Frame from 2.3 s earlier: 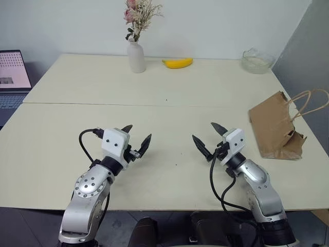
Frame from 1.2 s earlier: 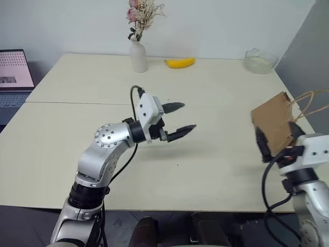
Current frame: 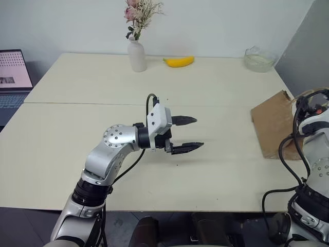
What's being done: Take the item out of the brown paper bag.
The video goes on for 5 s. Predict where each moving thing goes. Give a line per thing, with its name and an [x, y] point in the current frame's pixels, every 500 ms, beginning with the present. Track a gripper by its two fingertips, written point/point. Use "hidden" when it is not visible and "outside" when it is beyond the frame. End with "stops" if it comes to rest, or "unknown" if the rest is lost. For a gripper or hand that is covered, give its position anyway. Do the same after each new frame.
brown paper bag: [279, 127] [252, 114] [219, 98] [185, 90] [175, 95] [164, 99] [165, 100] [167, 101] [167, 104] [169, 107] [169, 108]
left gripper: [197, 120]/[204, 144] [176, 123]/[187, 142] [150, 127]/[166, 140] [127, 129]/[147, 137] [122, 128]/[143, 135] [117, 127]/[139, 133] [118, 127]/[139, 133] [118, 126]/[140, 133] [120, 125]/[141, 133] [122, 125]/[143, 133] [126, 124]/[147, 132]
right gripper: [299, 98]/[315, 95] [271, 78]/[276, 76] [227, 55]/[231, 53] [188, 46]/[191, 44] [176, 56]/[179, 53] [164, 65]/[167, 63] [162, 65]/[164, 63] [161, 64]/[164, 62] [161, 65]/[163, 63] [165, 68]/[167, 66] [169, 73]/[172, 69]

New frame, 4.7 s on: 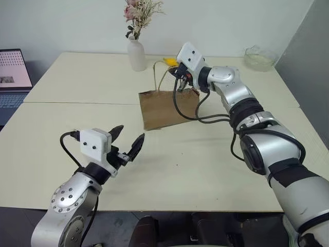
brown paper bag: [169, 108] [169, 108] [169, 108] [169, 107] [169, 107] [169, 104] [171, 104] [172, 113] [173, 123] [174, 131] [174, 131]
left gripper: [124, 125]/[144, 133] [127, 124]/[148, 132] [130, 123]/[150, 133] [142, 122]/[157, 133] [153, 120]/[163, 132] [149, 114]/[159, 126] [134, 65]/[139, 71] [141, 76]/[143, 82] [151, 98]/[152, 107] [155, 128]/[153, 149] [164, 162]/[159, 178]
right gripper: [168, 70]/[170, 68] [170, 77]/[174, 70] [172, 85]/[179, 72] [183, 108]/[190, 94] [191, 133]/[199, 118] [192, 139]/[199, 123] [192, 137]/[200, 122] [198, 141]/[207, 125] [205, 147]/[213, 131] [209, 161]/[216, 145] [200, 192]/[206, 164]

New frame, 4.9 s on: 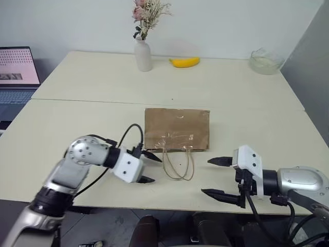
left gripper: [162, 161]/[155, 180] [174, 165]/[173, 167] [169, 169]/[168, 171] [165, 160]/[164, 175] [166, 158]/[164, 178] [172, 162]/[170, 175] [178, 165]/[177, 172] [180, 167]/[179, 169] [180, 165]/[179, 168] [180, 163]/[179, 166] [180, 131]/[179, 134]
right gripper: [201, 190]/[207, 162] [198, 201]/[204, 173] [197, 201]/[202, 173] [196, 201]/[200, 172] [193, 200]/[198, 172] [186, 198]/[192, 172] [179, 197]/[186, 172] [184, 190]/[192, 168] [178, 193]/[187, 170] [170, 179]/[175, 169] [168, 173]/[170, 170]

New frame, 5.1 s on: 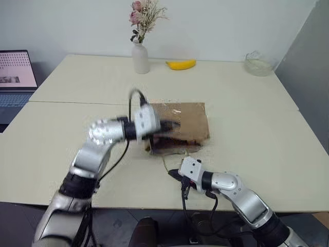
brown paper bag: [176, 130] [172, 127] [169, 126] [166, 126] [166, 128] [167, 128] [165, 127] [164, 123] [162, 118] [158, 116] [156, 116]
yellow-orange mango: hidden [174, 125] [170, 126] [167, 126] [168, 128] [168, 130] [169, 130] [169, 129] [213, 108] [236, 128] [234, 126]
left gripper: [180, 123]/[179, 126] [174, 92]/[174, 95] [174, 94]/[175, 97] [174, 95]/[175, 98] [175, 92]/[176, 95] [174, 88]/[176, 91] [171, 86]/[173, 89] [165, 85]/[167, 87] [163, 86]/[164, 89] [160, 88]/[162, 91] [152, 87]/[154, 91]
right gripper: [168, 173]/[169, 170] [166, 164]/[171, 158] [166, 154]/[174, 143] [166, 143]/[176, 128] [163, 140]/[171, 127] [162, 138]/[168, 125] [164, 139]/[169, 125] [166, 139]/[170, 123] [204, 118]/[213, 99] [225, 135]/[232, 121] [206, 130]/[216, 105]

